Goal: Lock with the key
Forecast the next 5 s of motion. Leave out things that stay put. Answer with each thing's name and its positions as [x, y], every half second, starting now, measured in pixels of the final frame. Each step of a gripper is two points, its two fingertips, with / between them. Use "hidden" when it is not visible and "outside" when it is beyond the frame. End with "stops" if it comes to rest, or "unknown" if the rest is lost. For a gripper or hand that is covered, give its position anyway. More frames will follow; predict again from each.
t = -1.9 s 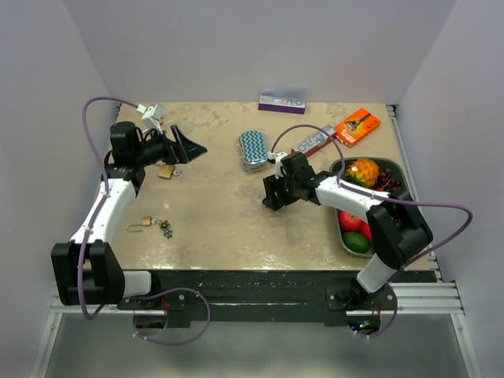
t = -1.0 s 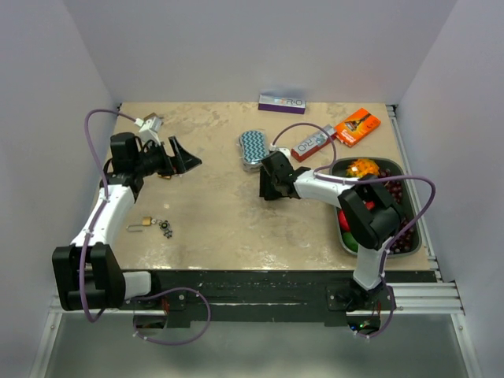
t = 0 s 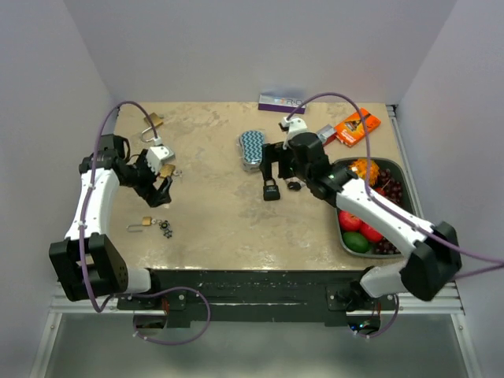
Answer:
small brass padlock: [141, 224] [141, 224] [141, 224] [160, 214] [186, 200] [221, 214] [233, 228] [236, 233] stops
key with dark charm: [163, 227] [163, 227] [163, 227] [179, 215] [202, 198] [240, 211] [250, 224] [249, 233] stops
robot's left gripper: [156, 181]/[170, 200] [140, 201]/[143, 222] [148, 208]/[146, 225] [153, 215]/[153, 221] [192, 195]/[192, 202] [230, 207]/[230, 212] [239, 221]/[240, 223] [243, 226]/[243, 229] [245, 230]/[245, 233] stops
robot's right gripper: [261, 167]/[287, 159] [266, 190]/[285, 170] [259, 209]/[273, 190] [259, 208]/[272, 188] [264, 208]/[275, 183] [253, 217]/[257, 193] [241, 230]/[241, 209] [243, 232]/[243, 215] [246, 234]/[245, 223] [245, 235]/[244, 227] [245, 237]/[243, 227]

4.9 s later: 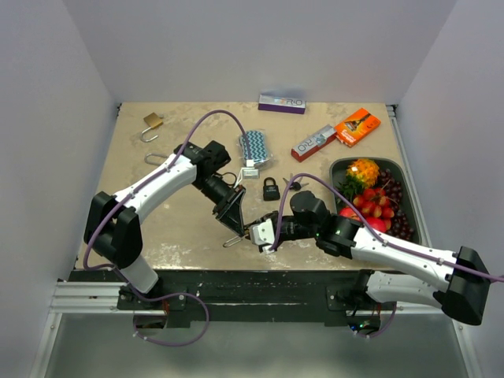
small brass padlock: [237, 237] [236, 238] [243, 225] [249, 213] [244, 213] [245, 207] [244, 208] [245, 211] [244, 217] stops
key with dark charm: [250, 235] [250, 237] hidden hidden hidden [266, 219] [262, 221] [258, 221] [257, 228] stops
robot's left gripper: [244, 232]/[244, 234] [244, 233]/[244, 235] [241, 224]/[241, 229] [211, 189]/[212, 205] [229, 203]/[229, 217] [234, 207]/[234, 209] [236, 209]/[236, 210] [238, 213]/[238, 213] [241, 221]/[241, 221] [238, 222]/[238, 223] [237, 215]/[236, 216]
robot's right gripper: [245, 237]/[243, 227] [243, 234]/[243, 230] [244, 235]/[244, 232] [258, 218]/[258, 215] [252, 216]/[253, 213] [252, 211]/[253, 208] [251, 212]/[252, 209] [250, 215]/[250, 212] [248, 224]/[249, 221] [250, 227]/[251, 224] [251, 221]/[252, 218]

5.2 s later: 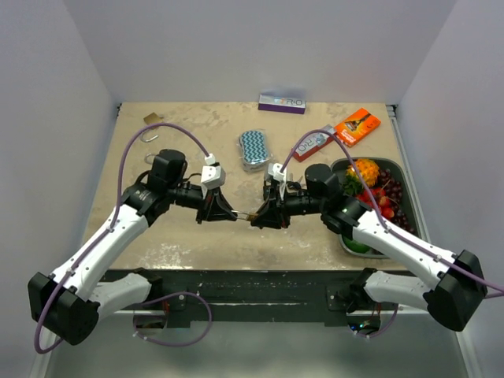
small brass padlock: [245, 216] [244, 223] [241, 202] [246, 175] [240, 178] [236, 179] [236, 181] [232, 176] [238, 191] [252, 220] [264, 231]
key with dark charm: [259, 224] [258, 234] [253, 217] [256, 194] [247, 196] [243, 197] [244, 204] [248, 207] [269, 215] [287, 221] [292, 228]
robot's left gripper: [238, 216]/[238, 217] [241, 223]/[241, 224] [232, 192]/[236, 200] [226, 178]/[238, 174] [234, 173]/[239, 170] [236, 173]/[239, 170] [234, 172]/[237, 169] [230, 167]/[232, 165] [230, 175]/[234, 173] [251, 220]/[257, 219] [266, 227]/[272, 227]
robot's right gripper: [250, 222]/[251, 219] [249, 230]/[249, 227] [246, 210]/[248, 207] [249, 185]/[251, 184] [239, 186]/[242, 184] [231, 192]/[247, 181] [237, 194]/[243, 187] [243, 198]/[243, 198] [272, 197]/[272, 197] [289, 211]/[290, 211] [294, 220]/[295, 219]

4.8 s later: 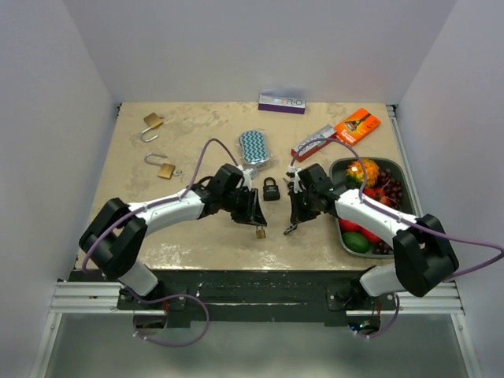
small brass padlock: [260, 231] [272, 232] [276, 232] stops
large brass padlock: [161, 166] [161, 166] [161, 166] [161, 166] [161, 166] [161, 166] [161, 166] [162, 167] [163, 174] [181, 195] [200, 202]
small silver keys: [178, 173] [178, 173] [178, 173] [178, 173] [178, 173] [178, 173] [178, 173] [178, 173] [179, 179] [196, 199] [214, 204]
robot's left gripper: [260, 223]/[265, 223] [273, 226]/[279, 227] [275, 224]/[281, 224] [272, 220]/[285, 221] [253, 197]/[271, 200] [157, 139]/[177, 150] [151, 157]/[158, 173] [165, 156]/[166, 176] [169, 168]/[168, 182] [189, 198]/[187, 212] [206, 191]/[205, 208]
robot's right gripper: [293, 220]/[293, 220] [299, 219]/[300, 219] [291, 220]/[309, 216] [289, 216]/[310, 211] [283, 196]/[307, 187] [278, 183]/[300, 168] [274, 191]/[294, 176] [273, 195]/[291, 180] [272, 196]/[290, 181] [271, 198]/[288, 182] [265, 200]/[282, 188]

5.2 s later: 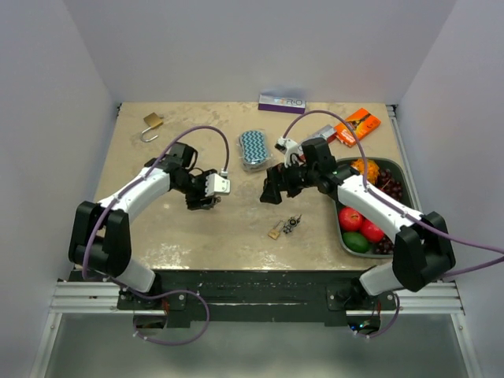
large brass padlock: [205, 200] [224, 201] [229, 201] [232, 199] [239, 190] [241, 191] [238, 200] [238, 200] [240, 202] [242, 203] [244, 192]
small silver keys: [218, 202] [238, 204] [242, 205] [242, 206] [254, 202] [259, 204] [257, 211] hidden hidden hidden hidden
robot's left gripper: [210, 191]/[209, 208] [231, 190]/[229, 208] [235, 191]/[233, 209] [235, 189]/[234, 207] [202, 164]/[208, 185] [209, 176]/[212, 197] [223, 191]/[224, 202] [225, 204]/[225, 205] [231, 207]/[231, 208] [238, 209]/[238, 210] [231, 191]/[231, 195]
robot's right gripper: [261, 199]/[277, 189] [240, 197]/[254, 194] [229, 202]/[239, 201] [232, 202]/[233, 203] [247, 197]/[248, 197] [251, 196]/[251, 194] [246, 210]/[246, 207] [247, 208]/[247, 204] [249, 208]/[248, 204] [247, 211]/[247, 207] [245, 200]/[246, 196]

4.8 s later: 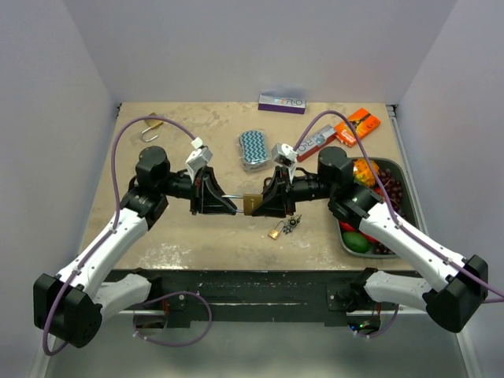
large brass padlock: [243, 205] [244, 177] [240, 161] [229, 163] [223, 165] [221, 167] [218, 168] [206, 165] [205, 188] [213, 224] [216, 228]
small silver keys: hidden hidden hidden hidden hidden [237, 178] [236, 183] [237, 185] [244, 220] [246, 234] [247, 235]
robot's left gripper: [239, 209]/[238, 210] [215, 164]/[223, 170] [218, 165]/[225, 149] [231, 167]/[235, 153] [231, 169]/[235, 155] [227, 172]/[232, 159] [226, 174]/[231, 161] [209, 165]/[214, 151] [204, 194]/[217, 187] [210, 231]/[226, 228] [211, 233]/[228, 232]
robot's right gripper: [248, 213]/[247, 208] [248, 184]/[251, 181] [237, 169]/[241, 166] [228, 168]/[232, 165] [221, 171]/[237, 159] [233, 178]/[243, 167] [234, 183]/[237, 179] [240, 185]/[241, 184] [247, 220]/[247, 220] [250, 232]/[250, 232] [247, 234]/[248, 234]

